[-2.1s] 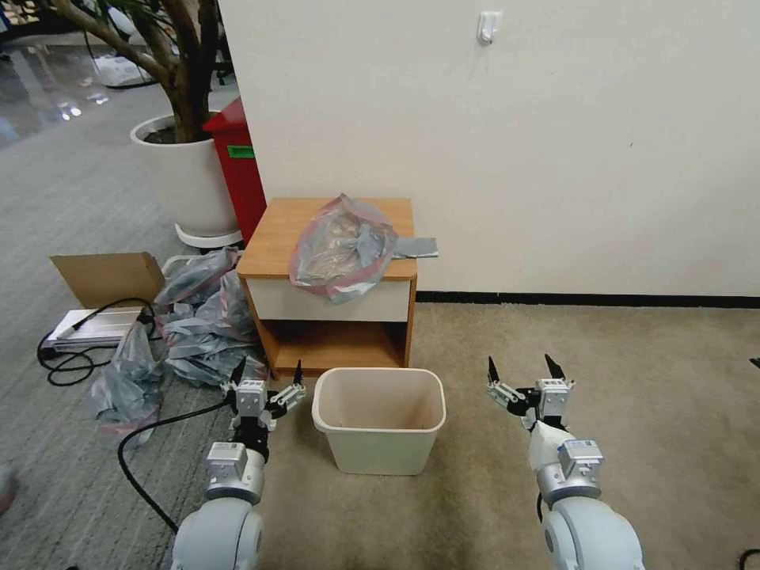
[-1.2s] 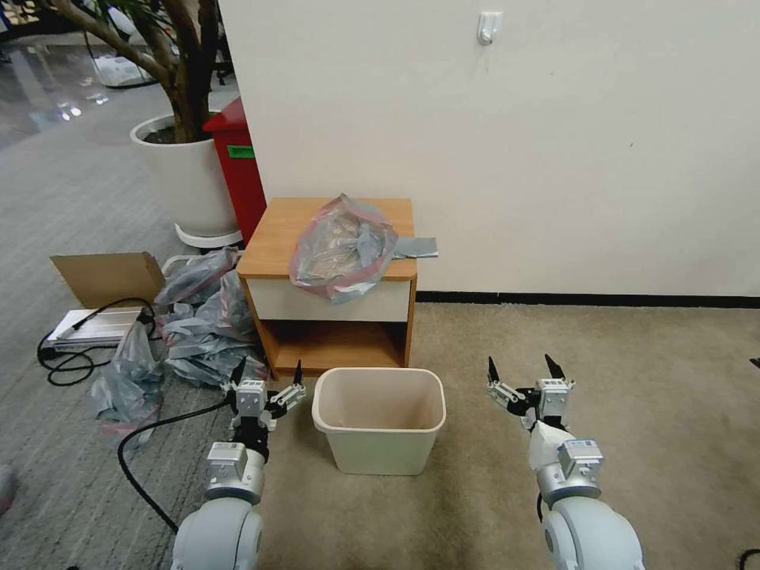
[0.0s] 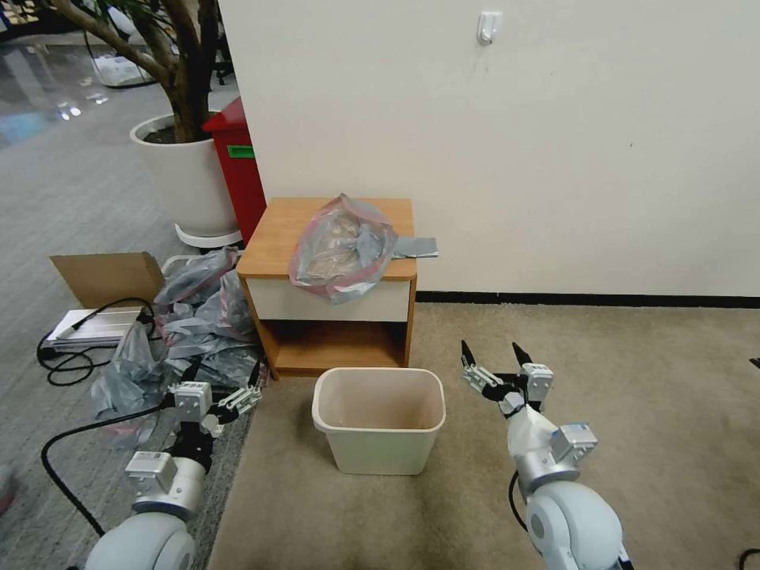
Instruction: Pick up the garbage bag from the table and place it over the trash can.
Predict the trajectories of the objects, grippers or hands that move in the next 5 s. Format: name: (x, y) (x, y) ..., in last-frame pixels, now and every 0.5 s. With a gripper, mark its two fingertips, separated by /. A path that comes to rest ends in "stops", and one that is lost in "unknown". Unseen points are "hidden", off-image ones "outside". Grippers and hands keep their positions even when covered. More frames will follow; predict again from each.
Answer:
gray garbage bag: (348, 248) (348, 248) (348, 248) (348, 248) (348, 248) (346, 249) (336, 264) (315, 324) (313, 395) (313, 410) (313, 405)
robot's left gripper: (203, 358)/(260, 360) (195, 361)/(254, 361) (172, 374)/(233, 367) (167, 383)/(229, 374) (166, 386)/(228, 375) (171, 392)/(232, 381) (176, 393)/(236, 382) (175, 392)/(235, 381) (172, 391)/(232, 379) (181, 390)/(241, 379) (188, 393)/(247, 383)
robot's right gripper: (513, 345)/(464, 342) (479, 310)/(446, 295) (437, 278)/(418, 254) (432, 260)/(416, 234) (426, 252)/(415, 237) (421, 243)/(421, 243) (409, 258)/(409, 258) (394, 307)/(394, 307) (391, 387)/(391, 387) (392, 391)/(391, 390) (398, 388)/(395, 387)

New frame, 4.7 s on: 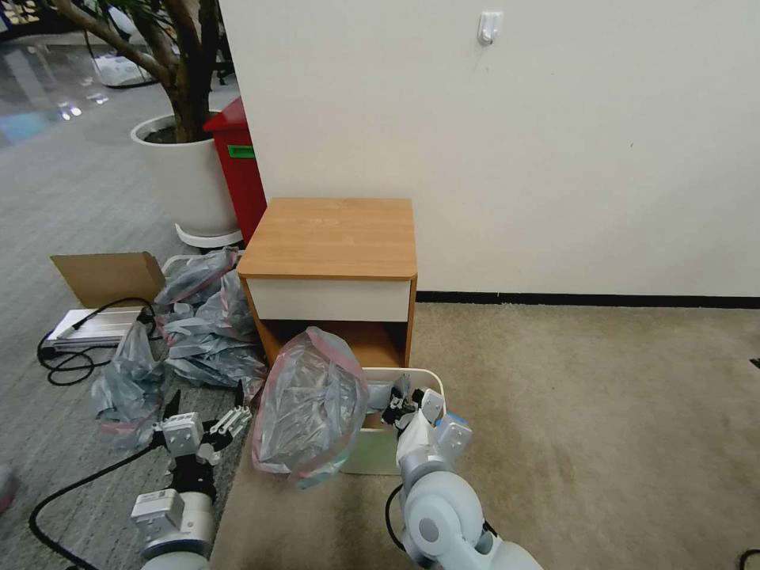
gray garbage bag: (313, 406) (313, 405) (315, 400) (316, 401) (318, 401) (324, 401) (331, 401) (336, 400) (337, 401) (336, 400) (344, 400)
robot's left gripper: (181, 391)/(241, 380) (188, 391)/(248, 382) (202, 385)/(262, 381) (253, 350)/(307, 364) (248, 380)/(298, 387) (279, 379)/(325, 385) (303, 385)/(347, 388) (289, 379)/(334, 380) (291, 387)/(336, 385) (282, 384)/(328, 379) (298, 393)/(343, 393)
robot's right gripper: (395, 390)/(394, 390) (407, 394)/(394, 388) (437, 389)/(401, 373) (475, 366)/(432, 346) (503, 375)/(459, 352) (513, 376)/(468, 353) (516, 381)/(470, 358) (513, 382)/(467, 360) (510, 385)/(464, 363) (508, 386)/(461, 365) (515, 388)/(468, 367)

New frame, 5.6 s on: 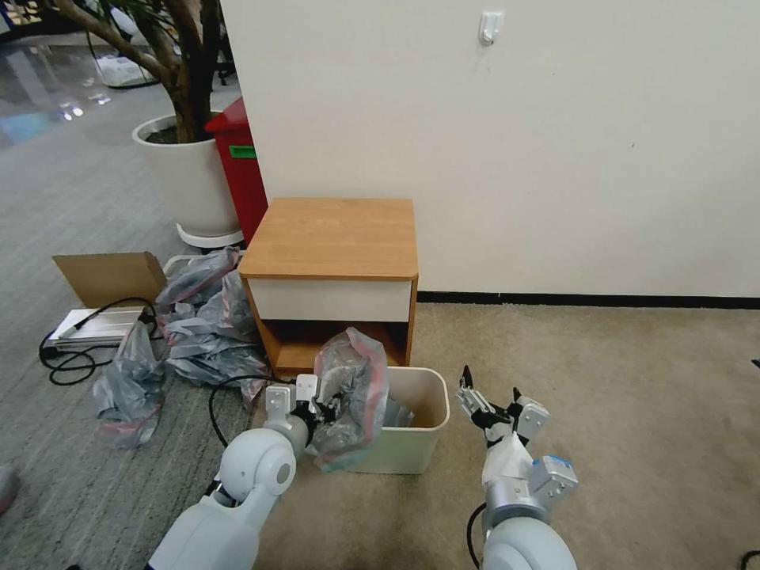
gray garbage bag: (354, 400) (350, 403) (323, 375) (313, 373) (310, 373) (310, 374) (311, 373) (325, 367) (339, 370) (352, 373) (352, 373)
beige trash can: (384, 418) (384, 422) (359, 398) (350, 390) (343, 388) (339, 387) (337, 386) (334, 380) (340, 376) (353, 375) (352, 374)
robot's left gripper: (325, 396)/(342, 397) (330, 395)/(333, 395) (301, 364)/(304, 365) (289, 356)/(293, 356) (288, 351)/(291, 352) (282, 353)/(286, 354) (277, 355)/(281, 356) (268, 354)/(272, 354) (273, 352)/(277, 352) (289, 353)/(292, 352) (278, 366)/(281, 365)
robot's right gripper: (514, 390)/(467, 368) (510, 389)/(463, 368) (408, 377)/(359, 376) (368, 379)/(318, 382) (360, 377)/(321, 378) (358, 368)/(346, 369) (359, 362)/(358, 362) (391, 346)/(391, 346) (424, 344)/(424, 344) (451, 355)/(427, 357) (481, 339)/(432, 342)

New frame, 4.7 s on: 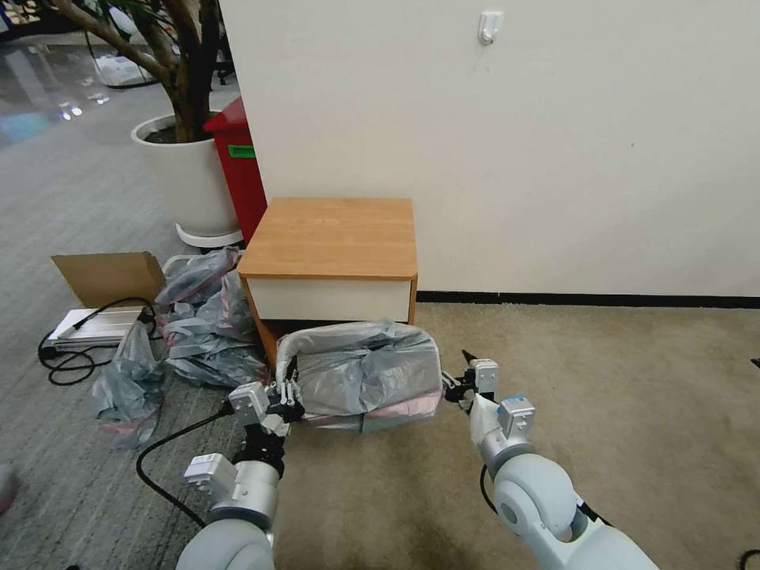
gray garbage bag: (357, 374) (349, 372) (340, 370) (343, 372) (346, 374) (345, 373) (343, 373) (342, 368) (339, 364) (340, 369) (348, 375)
beige trash can: (359, 375) (348, 373) (338, 370) (340, 372) (344, 374) (344, 374) (342, 373) (341, 369) (337, 365) (338, 369) (347, 375)
robot's left gripper: (290, 356)/(293, 355) (274, 369)/(277, 368) (271, 363)/(273, 362) (275, 362)/(278, 361) (280, 361)/(283, 360) (278, 357)/(281, 357) (278, 357)/(281, 357) (278, 356)/(281, 356) (269, 354)/(273, 354) (272, 351)/(275, 351) (283, 356)/(286, 356)
robot's right gripper: (470, 354)/(434, 357) (484, 333)/(434, 334) (438, 387)/(395, 374) (435, 393)/(392, 379) (438, 396)/(406, 387) (432, 398)/(409, 392) (418, 397)/(417, 397) (419, 397)/(419, 397) (431, 378)/(431, 378) (403, 370)/(394, 398) (404, 374)/(394, 426)

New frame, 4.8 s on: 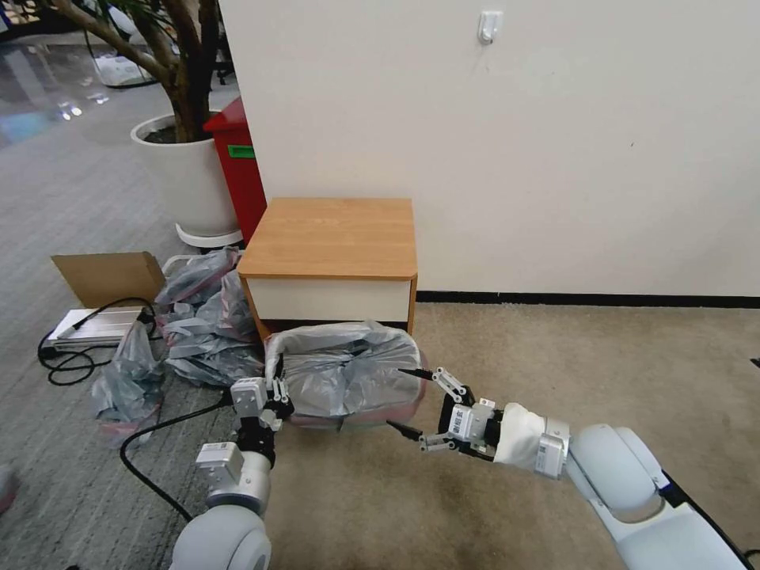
robot's right gripper: (403, 372)/(392, 420) (402, 393)/(397, 425) (401, 420)/(401, 421) (398, 420)/(398, 420) (399, 401)/(399, 401) (399, 413)/(398, 416) (407, 387)/(400, 424) (422, 379)/(414, 440) (418, 395)/(415, 457) (415, 405)/(412, 467) (413, 413)/(410, 477)

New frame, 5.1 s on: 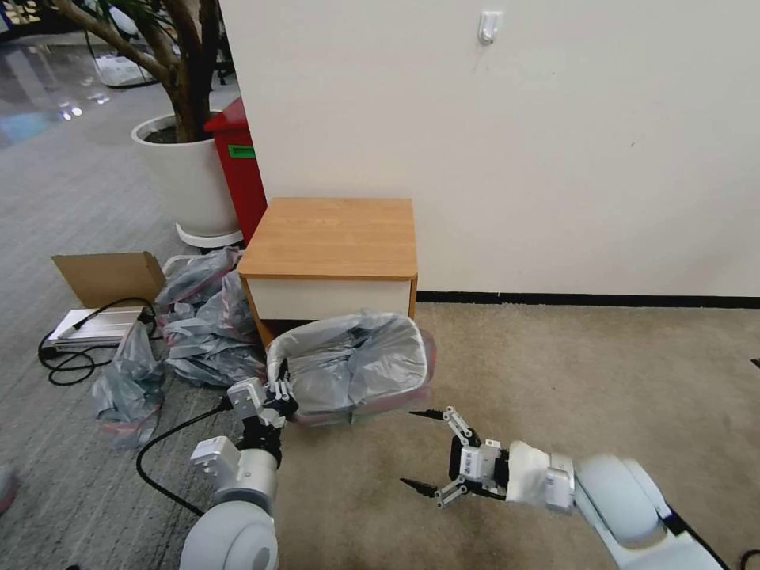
gray garbage bag: (351, 367) (347, 359) (348, 357) (349, 355) (353, 349) (352, 348) (356, 344) (367, 343) (368, 342) (344, 354) (347, 377)
beige trash can: (348, 367) (344, 359) (346, 357) (347, 355) (349, 350) (350, 349) (354, 345) (366, 344) (368, 344) (342, 355) (346, 377)
robot's left gripper: (282, 361)/(285, 360) (282, 360)/(284, 358) (283, 360)/(286, 359) (285, 359)/(287, 357) (284, 355)/(287, 354) (285, 354)/(287, 352) (293, 354)/(295, 352) (307, 360)/(309, 358) (308, 361)/(310, 359) (278, 369)/(280, 367) (277, 370)/(280, 370)
robot's right gripper: (414, 414)/(404, 480) (454, 348)/(420, 354) (432, 347)/(412, 331) (436, 340)/(421, 321) (436, 333)/(426, 320) (429, 324)/(429, 324) (432, 326)/(432, 326) (451, 319)/(451, 319) (456, 324)/(456, 324) (494, 342)/(469, 343) (500, 286)/(445, 304)

